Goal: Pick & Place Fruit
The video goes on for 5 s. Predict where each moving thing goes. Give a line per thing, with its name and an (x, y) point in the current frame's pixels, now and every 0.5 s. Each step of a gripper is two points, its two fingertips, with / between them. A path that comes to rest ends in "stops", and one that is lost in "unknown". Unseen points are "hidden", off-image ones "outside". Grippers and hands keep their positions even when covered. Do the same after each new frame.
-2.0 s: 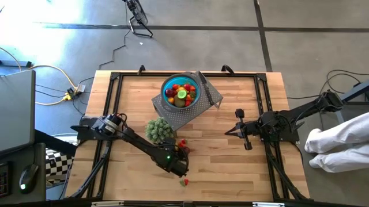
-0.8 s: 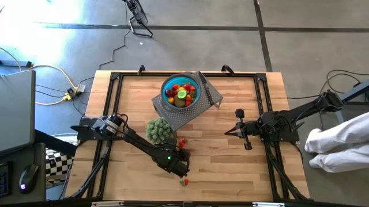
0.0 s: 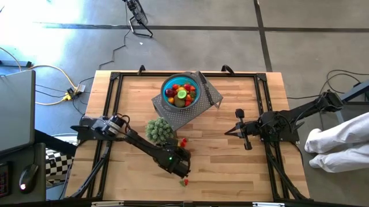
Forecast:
yellow lemon: (178, 144) (178, 144) (178, 144) (179, 143) (179, 143) (179, 143) (179, 143) (179, 143) hidden hidden (188, 125)
dark red pomegranate: (187, 154) (187, 154) (187, 154) (188, 155) (188, 155) (189, 156) (189, 156) (189, 156) hidden hidden (190, 160)
robot's left gripper: (172, 144)/(181, 146) (173, 143)/(181, 145) (173, 143)/(182, 145) (173, 143)/(181, 145) (173, 142)/(181, 144) (174, 141)/(182, 143) (175, 142)/(182, 143) (175, 145)/(181, 146) (181, 150)/(188, 152) (188, 142)/(195, 147) (184, 115)/(192, 121)

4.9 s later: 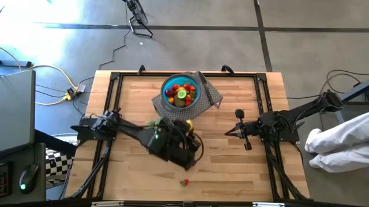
yellow lemon: (188, 125) hidden hidden hidden hidden hidden (179, 83) stops
robot's left gripper: (184, 121)/(192, 127) (183, 94)/(190, 99) (172, 80)/(180, 83) (172, 79)/(180, 83) (171, 78)/(181, 83) (180, 82)/(182, 84) (202, 94)/(202, 94) (219, 120)/(219, 120) (218, 137)/(218, 137) stops

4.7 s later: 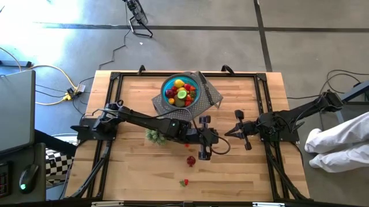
robot's left gripper: (217, 137)/(217, 137) (212, 134)/(212, 134) (205, 136)/(205, 136) (187, 137)/(187, 137) (163, 134)/(163, 135) (148, 135)/(148, 135) (141, 136)/(141, 136) stops
robot's right gripper: (224, 135)/(224, 135) (224, 134)/(224, 134) (224, 132)/(224, 132) (224, 132)/(223, 132) (223, 127)/(223, 127) (222, 126)/(222, 126) (212, 128)/(212, 128) (200, 132)/(200, 132) (191, 140)/(191, 140) (185, 145)/(185, 145) (185, 147)/(185, 141)

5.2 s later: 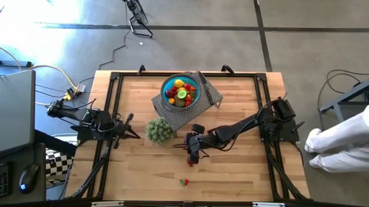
small red-orange peach: (187, 144) (187, 144) (187, 144) hidden hidden hidden hidden (182, 139) (181, 119) (185, 104) (187, 103)
robot's right gripper: (184, 148)/(185, 142) (184, 147)/(185, 141) (185, 145)/(186, 139) (184, 146)/(186, 140) (183, 146)/(185, 141) (183, 145)/(184, 142) (183, 144)/(183, 144) (180, 140)/(180, 140) (180, 118)/(180, 118) (184, 99)/(184, 99) (186, 99)/(186, 98)

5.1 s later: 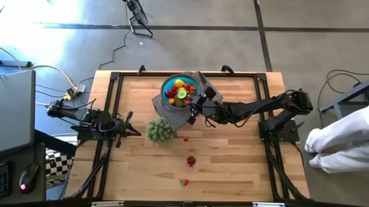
robot's right gripper: (185, 99)/(187, 97) (182, 116)/(185, 110) (187, 136)/(188, 131) (194, 139)/(197, 136) (194, 141)/(197, 139) (190, 138)/(193, 136) (187, 137)/(193, 133) (185, 136)/(190, 133) (185, 137)/(189, 133) (188, 140)/(191, 135) (187, 140)/(190, 134)

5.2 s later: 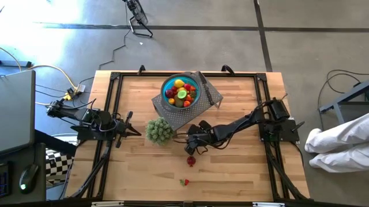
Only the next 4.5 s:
robot's right gripper: (186, 139)/(189, 134) (185, 140)/(188, 135) (184, 139)/(187, 135) (186, 137)/(186, 137) (184, 136)/(184, 136) (181, 128)/(181, 127) (183, 102)/(183, 102) (185, 88)/(185, 88) (188, 85)/(189, 84) (184, 95)/(188, 91)

